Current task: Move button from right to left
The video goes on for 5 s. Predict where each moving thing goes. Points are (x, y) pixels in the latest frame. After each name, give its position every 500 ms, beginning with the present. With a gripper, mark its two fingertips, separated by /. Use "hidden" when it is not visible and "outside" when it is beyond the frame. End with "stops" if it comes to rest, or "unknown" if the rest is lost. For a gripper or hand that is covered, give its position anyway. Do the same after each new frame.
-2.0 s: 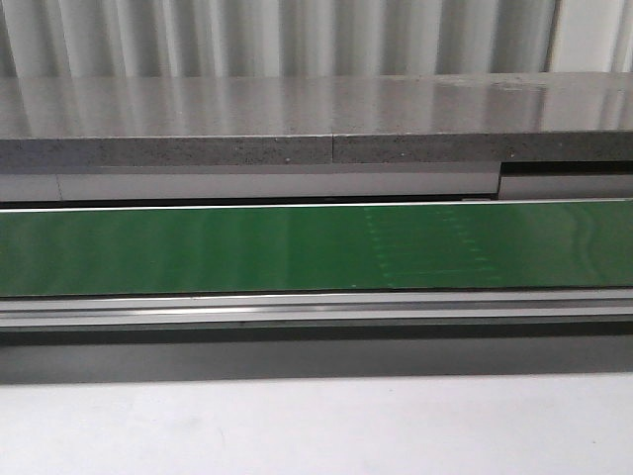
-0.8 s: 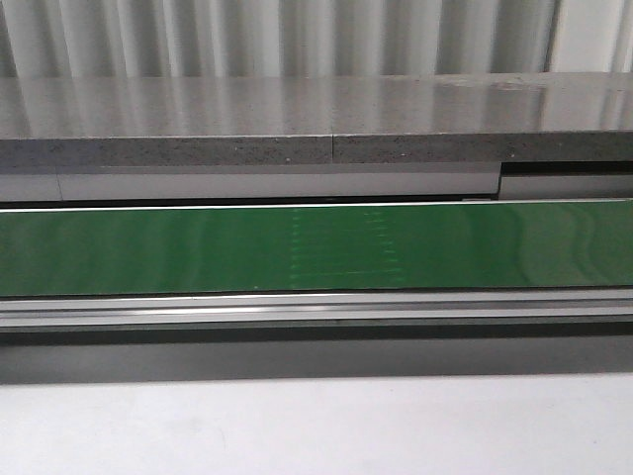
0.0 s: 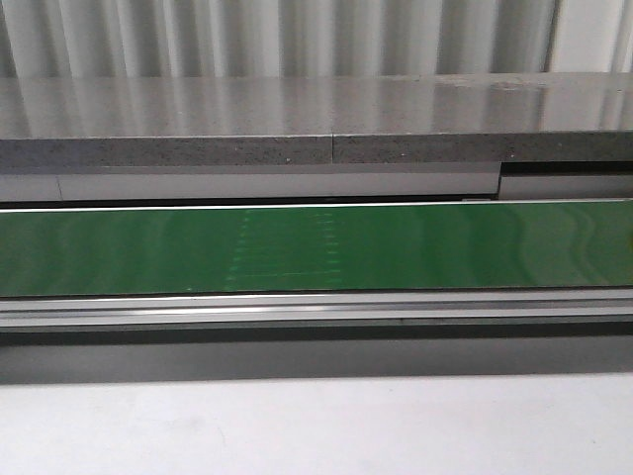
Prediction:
yellow-capped push button: hidden hidden hidden (584, 219) (549, 220) (515, 220) (480, 221) (445, 222) (411, 222) (376, 223) (338, 224)
robot's left gripper: outside outside outside outside outside outside outside outside outside outside/(19, 116) (199, 207)/(272, 200)

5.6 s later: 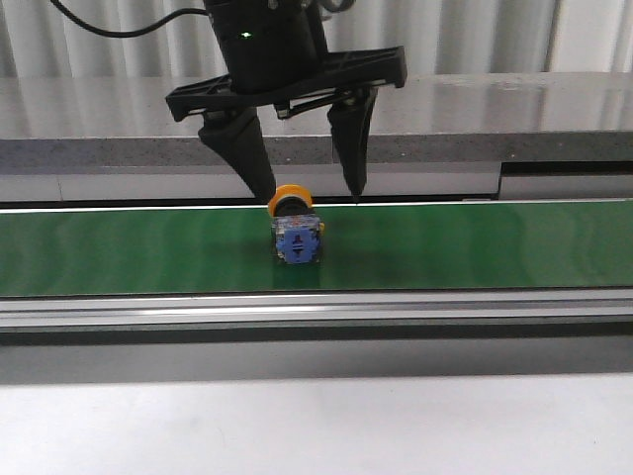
yellow-capped push button: (296, 225) (271, 225) (263, 206) (116, 138) hidden hidden hidden hidden hidden hidden hidden
robot's left gripper: (280, 227)/(351, 223) (254, 267)/(315, 268) (245, 243)/(288, 245) (91, 165)/(129, 167) outside outside outside outside outside outside outside

